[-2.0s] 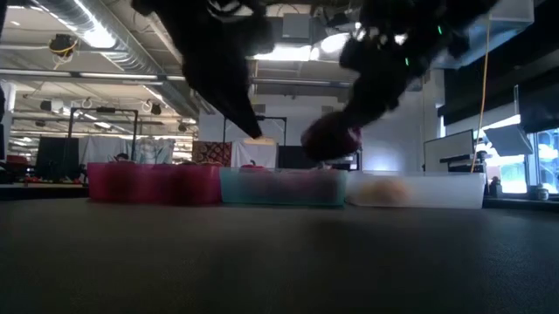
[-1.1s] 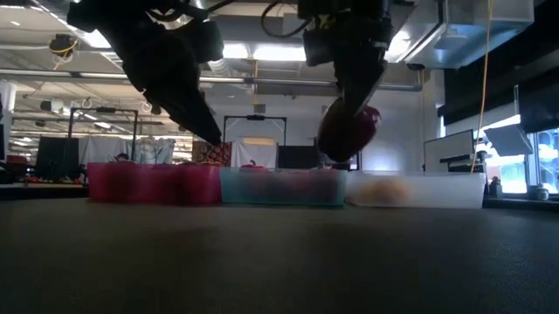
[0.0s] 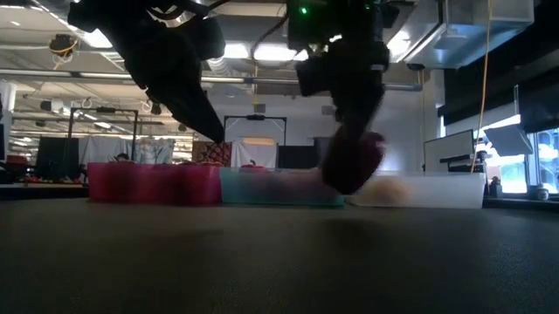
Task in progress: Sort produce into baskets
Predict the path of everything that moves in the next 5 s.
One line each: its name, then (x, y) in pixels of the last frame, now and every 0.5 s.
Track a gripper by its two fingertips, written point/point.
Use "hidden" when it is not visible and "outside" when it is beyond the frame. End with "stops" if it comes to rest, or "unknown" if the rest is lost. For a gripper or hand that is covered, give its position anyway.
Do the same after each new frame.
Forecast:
dark red apple: (353, 160) (436, 182) (428, 182) (420, 183) (416, 184) (416, 184) (416, 184) (416, 184) (416, 184) (418, 184) (419, 173)
left gripper: (220, 143)/(224, 138) (223, 141)/(227, 134) (224, 141)/(227, 133) (224, 141)/(228, 133) (226, 139)/(232, 128) (278, 122)/(295, 103) (345, 120)/(375, 96) (395, 141)/(431, 122) (405, 158)/(440, 144) (412, 182)/(438, 176) (421, 164)/(446, 153)
right gripper: (347, 156)/(353, 149) (419, 181)/(439, 178) (412, 181)/(432, 177) (401, 174)/(423, 169) (394, 145)/(411, 137) (441, 129)/(459, 120) (482, 124)/(500, 115) (488, 126)/(504, 119) (485, 126)/(502, 120) (485, 126)/(500, 120) (473, 123)/(486, 118)

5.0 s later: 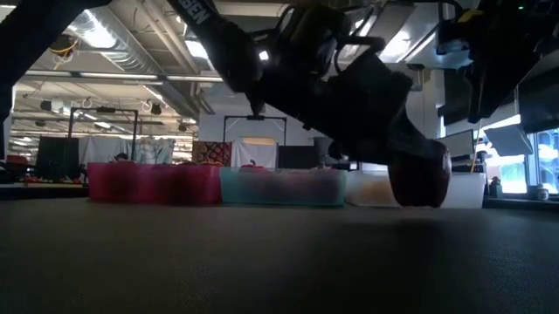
dark red apple: (419, 173) (362, 144) (294, 117) (208, 102) (166, 111) (154, 128) (146, 140) (142, 149) (141, 161) (138, 176) (138, 179)
left gripper: (421, 164)/(446, 153) (364, 138)/(383, 131) (296, 112)/(312, 108) (209, 94)/(227, 88) (162, 104)/(183, 100) (140, 117)/(169, 119) (132, 127)/(163, 132) (127, 135)/(160, 142) (126, 147)/(158, 152) (125, 153)/(157, 159) (147, 129)/(181, 131)
right gripper: (473, 123)/(486, 118) (466, 121)/(477, 118) (457, 119)/(466, 117) (442, 114)/(449, 113) (434, 114)/(439, 115) (431, 123)/(436, 126) (420, 130)/(426, 134) (414, 134)/(420, 140) (415, 134)/(421, 140) (417, 135)/(423, 141) (423, 132)/(428, 137)

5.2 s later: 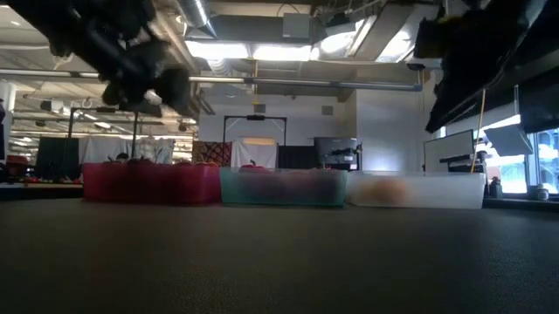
left gripper: (160, 116)/(196, 116) (201, 78)/(214, 40) (224, 78)/(234, 27) (229, 84)/(239, 35) (229, 89)/(241, 44) stops

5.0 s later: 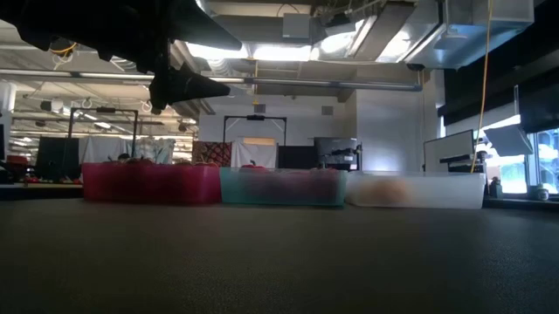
yellow lemon: hidden hidden (415, 123) (412, 167) (412, 190) stops
left gripper: (230, 90)/(242, 46) (217, 53)/(224, 10) (207, 58)/(216, 34) (208, 63)/(218, 38) (208, 63)/(218, 38) (206, 58)/(217, 37) (183, 46)/(186, 40) (158, 72)/(161, 66) (154, 94)/(156, 89) (152, 99)/(155, 93) (145, 78)/(147, 72)
right gripper: outside (507, 72)/(517, 76) (407, 120)/(420, 120) (405, 166)/(417, 165) (404, 188)/(418, 188) (403, 166)/(415, 162) (380, 97)/(387, 104) (369, 58)/(372, 67) (394, 63)/(395, 72) (426, 63)/(424, 74) (445, 61)/(447, 70)

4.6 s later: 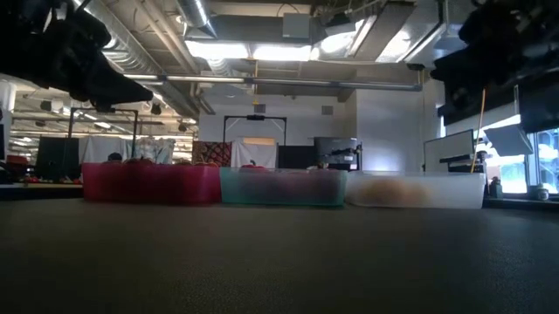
left gripper: (152, 99)/(155, 93) (144, 72)/(145, 66) (137, 68)/(139, 62) (132, 67)/(134, 61) stops
right gripper: (433, 63)/(431, 74) (448, 61)/(451, 70) (445, 74)/(446, 84) (441, 87)/(439, 99) stops

